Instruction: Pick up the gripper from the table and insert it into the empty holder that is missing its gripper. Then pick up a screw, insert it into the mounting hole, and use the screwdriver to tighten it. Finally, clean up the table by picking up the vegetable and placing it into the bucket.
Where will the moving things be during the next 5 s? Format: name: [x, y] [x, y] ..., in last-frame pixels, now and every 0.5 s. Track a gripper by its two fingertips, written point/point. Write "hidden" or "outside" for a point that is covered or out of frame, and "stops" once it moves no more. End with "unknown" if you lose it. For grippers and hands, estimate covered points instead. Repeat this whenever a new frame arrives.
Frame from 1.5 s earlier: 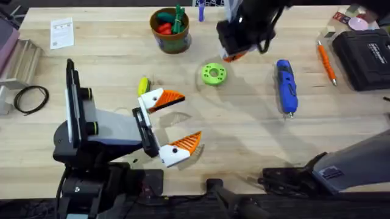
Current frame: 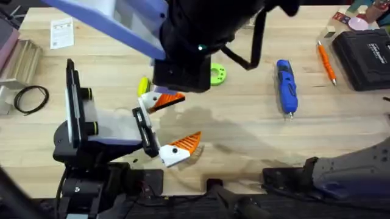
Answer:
right gripper: [166, 85]/[166, 87] [163, 87]/[164, 90] [161, 90]/[162, 92] [159, 91]/[160, 94] [157, 93]/[158, 95] stops

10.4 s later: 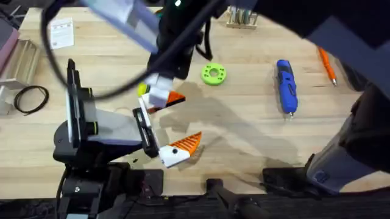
small black screw: hidden hidden hidden [155, 99] [155, 99] [158, 106] [160, 112] [161, 114] stops
left gripper: [185, 99]/[202, 132] [185, 99]/[202, 132] [185, 99]/[202, 132] [185, 99]/[202, 132] [185, 99]/[202, 132] [189, 105]/[198, 125] [191, 110]/[195, 119] [192, 111]/[194, 117] stops
right gripper: [157, 81]/[152, 103] [196, 64]/[192, 80] [235, 47]/[232, 58] [270, 37]/[269, 43] [277, 45]/[276, 51] [279, 46]/[277, 54] [279, 54]/[284, 60] [277, 66]/[295, 69] [275, 78]/[305, 77] [271, 82]/[303, 81] [267, 85]/[298, 83]

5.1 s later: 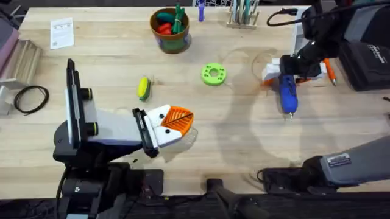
blue electric screwdriver: [287, 88] [283, 86] [286, 83] [299, 15] [263, 0] [222, 0] [193, 3] [168, 20] [154, 35] [147, 43] [142, 49]
right gripper: [266, 85]/[297, 83] [275, 82]/[292, 82] [278, 78]/[296, 78] [291, 0]/[312, 0] [252, 0]/[273, 0] [214, 0]/[224, 0] [189, 0]/[187, 0] [166, 3]/[160, 11] [154, 19]/[148, 38] [147, 30]/[142, 56] [143, 37]/[139, 67]

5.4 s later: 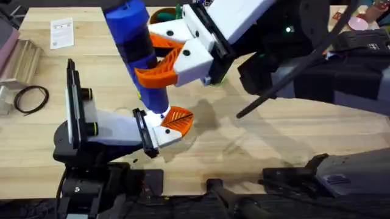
blue electric screwdriver: [138, 54] [136, 57] [135, 60] [136, 62] [135, 60] [137, 40] [168, 13] [243, 22] [271, 50] [267, 63] [266, 68]
small black screw: [161, 116] hidden hidden hidden hidden [161, 116] [161, 116] [161, 116] [161, 116] [161, 116] [158, 107]
left gripper: [193, 113]/[193, 115] [193, 113]/[193, 115] [193, 113]/[193, 115] [193, 113]/[193, 115] [193, 113]/[193, 115] [193, 113]/[193, 115] [193, 113]/[193, 115] [193, 113]/[193, 114] [193, 113]/[193, 114] [193, 113]/[193, 114] [188, 105]/[198, 123]
right gripper: [140, 42]/[136, 75] [138, 45]/[135, 81] [137, 47]/[134, 84] [138, 48]/[135, 86] [137, 47]/[134, 84] [134, 27]/[129, 49] [154, 0]/[162, 0] [244, 8]/[231, 12] [267, 41]/[257, 55] [263, 54]/[255, 76] [263, 36]/[256, 57]

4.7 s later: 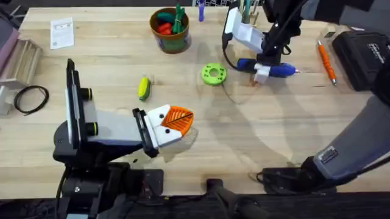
yellow and green toy corn: [144, 89] [144, 89] [144, 89] [144, 89] [144, 89] [144, 89] [144, 89] [142, 74] [138, 45] [137, 17] [157, 11]
small black screw: [161, 116] [156, 102] [143, 91] [104, 75] hidden hidden hidden hidden hidden hidden hidden
left gripper: [193, 113]/[193, 114] [186, 101]/[200, 128] [173, 86]/[195, 116] [137, 67]/[168, 83] [145, 72]/[154, 80] [138, 79]/[154, 84] [130, 87]/[154, 88] [127, 75]/[151, 75] [128, 46]/[146, 46] [131, 17]/[144, 17] [150, 10]/[163, 11]
right gripper: [261, 58]/[255, 83] [264, 24]/[257, 44] [264, 33]/[261, 42] [272, 66]/[270, 72] [278, 102]/[276, 100] stops

